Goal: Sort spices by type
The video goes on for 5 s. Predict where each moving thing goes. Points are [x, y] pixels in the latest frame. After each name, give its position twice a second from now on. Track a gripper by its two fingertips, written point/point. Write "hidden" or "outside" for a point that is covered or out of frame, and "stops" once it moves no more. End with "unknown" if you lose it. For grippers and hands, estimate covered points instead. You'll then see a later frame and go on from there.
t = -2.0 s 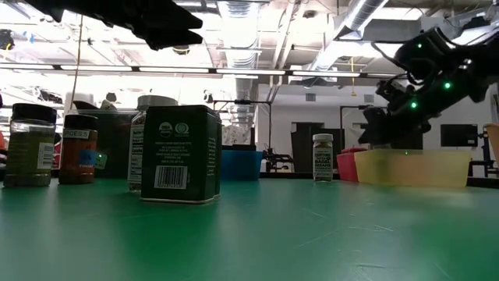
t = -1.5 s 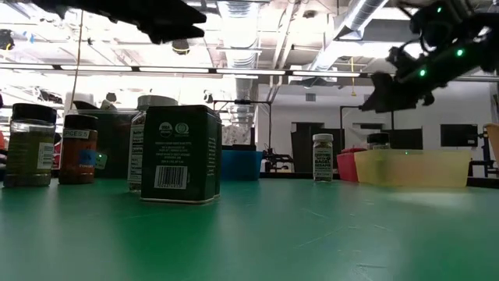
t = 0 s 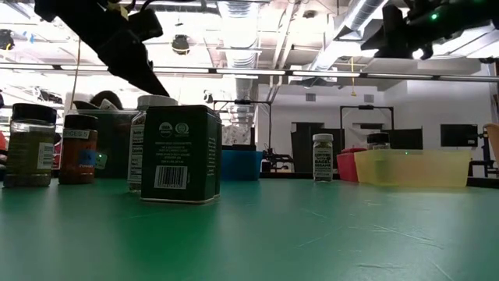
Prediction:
robot's left gripper: [169, 98]/[167, 96] [169, 99]/[166, 97] [169, 99]/[166, 97] [169, 99]/[166, 97] [169, 99]/[166, 97] [169, 99]/[166, 97] [169, 99]/[166, 97] [169, 99]/[166, 98] [169, 99]/[166, 98] [169, 99]/[171, 92] [171, 97]/[176, 88]
robot's right gripper: [360, 48]/[374, 55] [362, 50]/[377, 58] [361, 45]/[374, 59] [359, 42]/[372, 58] [360, 47]/[373, 62] [360, 49]/[373, 64] [360, 50]/[373, 64] [359, 48]/[372, 61] [357, 25]/[368, 37] [349, 19]/[354, 33] [322, 64]/[328, 71]

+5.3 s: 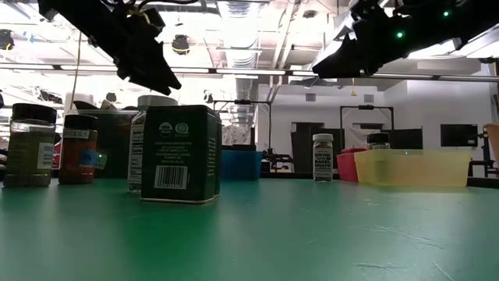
red spice jar with black lid and blue label: [78, 149] [78, 149] [78, 149] [78, 149] [78, 149] [80, 149] [91, 146] [138, 125] [185, 104] [217, 90] [238, 80]
robot's left gripper: [172, 92]/[180, 87] [165, 71]/[172, 65] [112, 69]/[118, 56] [97, 91]/[99, 87] [85, 114]/[87, 110] [81, 133]/[80, 131] [83, 144]/[81, 143] [130, 108]/[130, 103] [184, 88]/[187, 79] [232, 83]/[232, 76] [243, 73]/[242, 65]
robot's right gripper: [312, 71]/[319, 76] [311, 68]/[318, 73] [309, 60]/[316, 64] [309, 57]/[315, 63] [309, 55]/[315, 62] [309, 56]/[315, 63] [309, 56]/[315, 63] [309, 57]/[315, 64] [272, 59]/[281, 62] [254, 76]/[265, 81] [252, 74]/[262, 81]

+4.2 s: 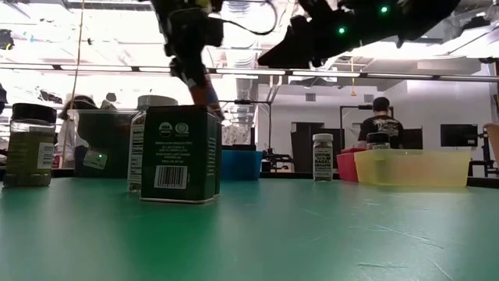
red spice jar with black lid and blue label: [204, 95] [226, 86] [247, 77] [260, 72] [267, 76] [293, 50] [294, 35] [286, 23] [286, 22] [281, 37] [274, 53]
robot's left gripper: [201, 95]/[203, 87] [241, 75]/[241, 68] [252, 67]/[251, 59] [254, 66]/[253, 57] [253, 46]/[253, 33] [249, 38]/[249, 29] [275, 63]/[281, 54] [290, 52]/[298, 40] [292, 47]/[298, 39] [285, 65]/[290, 59] [277, 80]/[281, 74]
robot's right gripper: [258, 64]/[269, 67] [252, 76]/[263, 82] [251, 72]/[260, 80] [252, 73]/[259, 78] [257, 83]/[264, 87] [292, 64]/[298, 70] [282, 26]/[285, 38] [279, 21]/[282, 34] [279, 23]/[282, 36] [277, 28]/[281, 44] [264, 25]/[270, 41]

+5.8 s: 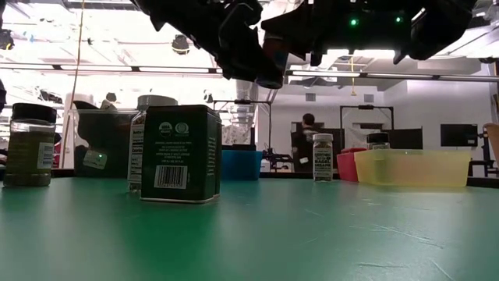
red spice jar with black lid and blue label: [274, 55] [281, 69] [346, 91] [374, 110] [403, 129] [415, 144] [406, 153] [400, 157] stops
robot's left gripper: [275, 82]/[279, 76] [272, 70]/[278, 62] [257, 69]/[261, 62] [228, 40]/[232, 29] [212, 42]/[217, 30] [215, 37]/[219, 26] [215, 37]/[220, 26] [215, 37]/[220, 25] [214, 39]/[218, 28] [214, 40]/[218, 30] [188, 51]/[188, 39]
robot's right gripper: [263, 28]/[267, 41] [266, 42]/[272, 52] [325, 75]/[334, 78] [362, 89]/[375, 91] [390, 104]/[408, 104] [393, 123]/[412, 125] [382, 128]/[401, 132] [377, 126]/[395, 131] [371, 121]/[387, 127] [366, 119]/[380, 125] [364, 102]/[376, 107]

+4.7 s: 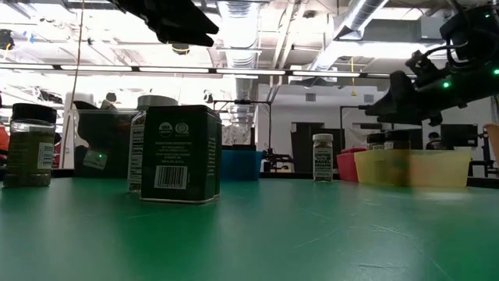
green herb jar with black lid: [30, 145] [30, 145] [30, 145] [30, 145] [29, 145] [41, 140] [106, 112] [163, 93] [209, 100] [246, 119] [267, 134]
robot's left gripper: [213, 41]/[217, 31] [147, 75]/[141, 60] [74, 96]/[65, 86] [44, 120]/[34, 116] [33, 137]/[20, 135] [37, 129]/[27, 126] [110, 102]/[107, 96] [158, 91]/[157, 83] [202, 105]/[202, 98] [245, 114]/[243, 110] [264, 133]/[260, 131]
robot's right gripper: [365, 112]/[377, 119] [363, 84]/[376, 88] [362, 33]/[375, 38] [354, 32]/[365, 38] [350, 38]/[361, 43] [346, 31]/[353, 38] [313, 42]/[323, 46] [285, 60]/[292, 66] [281, 58]/[287, 65] [302, 88]/[305, 94] [314, 93]/[316, 100]

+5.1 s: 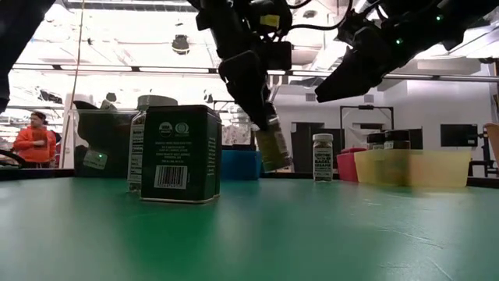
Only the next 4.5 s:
green herb jar with black lid: [271, 137] [273, 152] [273, 152] [273, 152] [277, 155] [286, 163] [295, 171] [286, 173] stops
robot's left gripper: [268, 131]/[264, 129] [267, 120]/[262, 116] [230, 81]/[225, 75] [205, 68]/[202, 59] [199, 66]/[196, 57] [197, 67]/[195, 59] [193, 71]/[188, 65] [181, 41]/[180, 34] [166, 48]/[163, 42] [165, 48]/[164, 42]
robot's right gripper: [314, 94]/[316, 101] [313, 92]/[316, 100] [293, 78]/[295, 87] [256, 102]/[262, 105] [255, 117]/[263, 120] [253, 138]/[259, 140] [299, 117]/[292, 112] [303, 159]/[281, 146] [292, 170]/[269, 161] [290, 173]/[265, 165]

